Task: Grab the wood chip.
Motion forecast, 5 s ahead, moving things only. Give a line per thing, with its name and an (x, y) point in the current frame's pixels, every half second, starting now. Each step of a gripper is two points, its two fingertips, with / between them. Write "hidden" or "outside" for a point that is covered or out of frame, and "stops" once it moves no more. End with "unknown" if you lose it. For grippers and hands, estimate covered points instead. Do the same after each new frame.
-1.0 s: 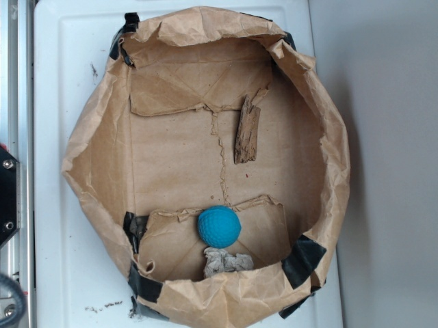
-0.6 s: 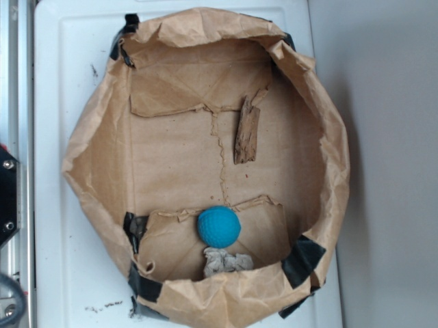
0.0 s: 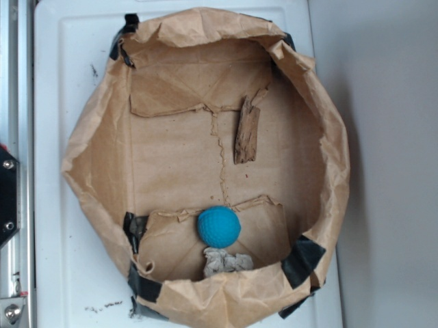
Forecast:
black robot gripper: outside outside outside (250, 79)/(282, 60) (243, 113)/(273, 98) (240, 125)/(264, 103) (239, 143)/(254, 105) (237, 160)/(243, 108) (250, 174)/(240, 116) (253, 174)/(237, 119) (257, 167)/(229, 120)

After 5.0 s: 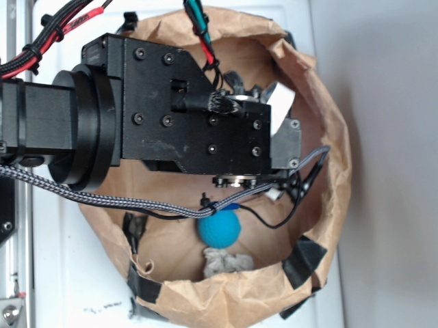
black robot gripper: (257, 167)/(229, 120) (238, 162)/(242, 141) (220, 156)/(255, 162) (192, 161)/(224, 159) (160, 172)/(164, 139) (138, 181)/(120, 124) (161, 181)/(140, 126) (192, 178)/(169, 124) (257, 164)/(229, 113) (268, 153)/(232, 113) (264, 147)/(233, 130)

